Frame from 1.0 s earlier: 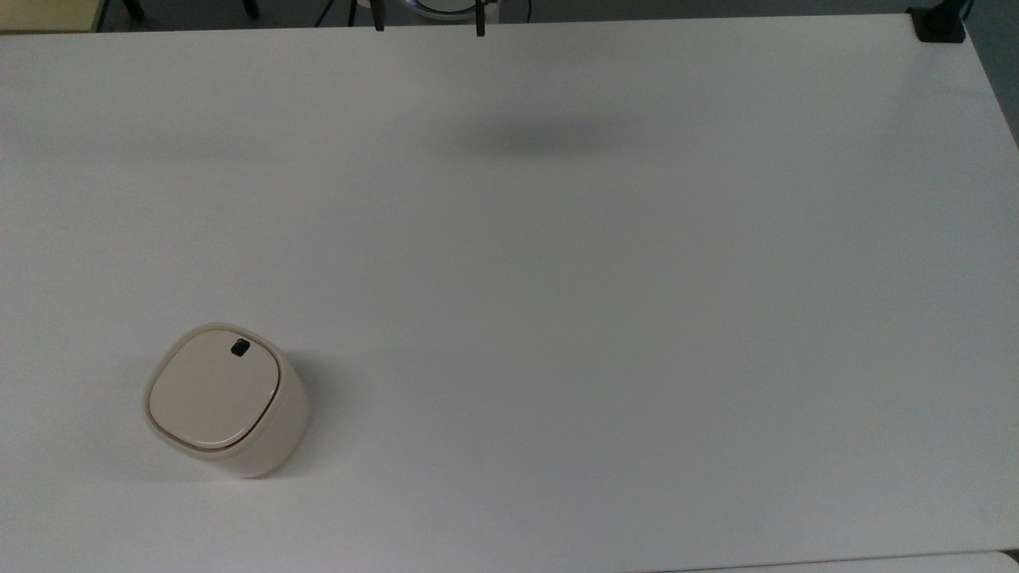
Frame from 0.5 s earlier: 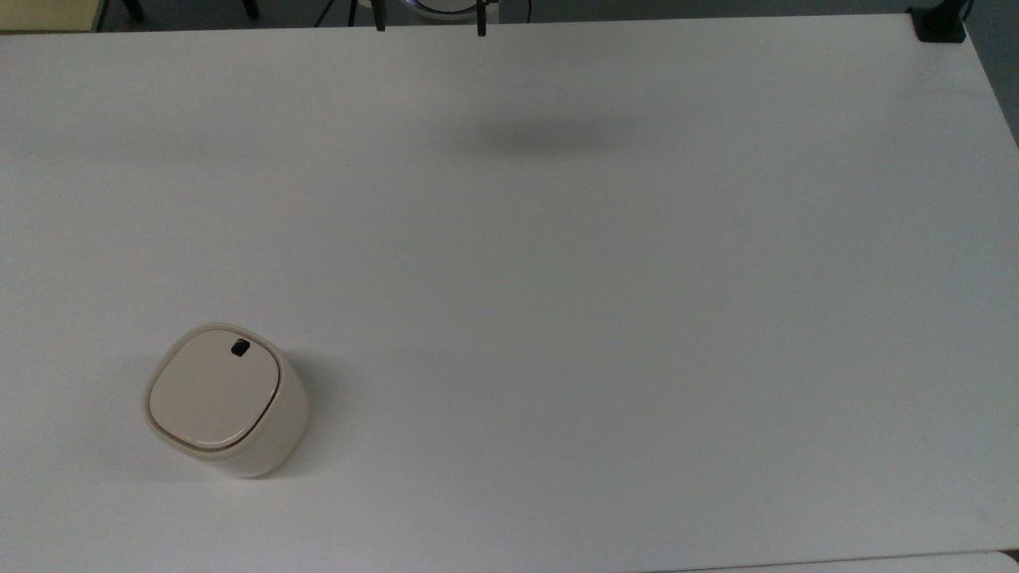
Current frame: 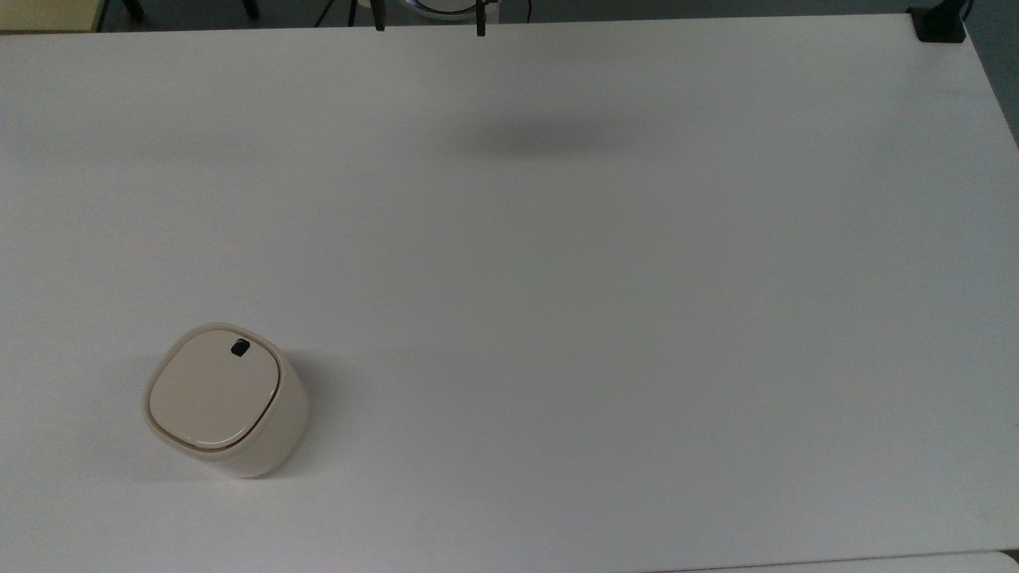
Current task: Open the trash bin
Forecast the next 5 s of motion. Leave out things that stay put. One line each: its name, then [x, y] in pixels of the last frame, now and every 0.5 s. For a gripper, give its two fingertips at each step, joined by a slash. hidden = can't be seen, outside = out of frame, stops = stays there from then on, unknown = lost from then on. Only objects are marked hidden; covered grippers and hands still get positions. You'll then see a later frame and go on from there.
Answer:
gripper: [385, 29]/[476, 34] [380, 29]/[471, 34] [395, 45]/[447, 49] [375, 145]/[381, 146] [264, 250]/[264, 250] [233, 340]/[233, 340] [243, 367]/[244, 367] [241, 369]/[242, 369] [235, 366]/[235, 366] [209, 281]/[209, 281] [313, 136]/[336, 151]

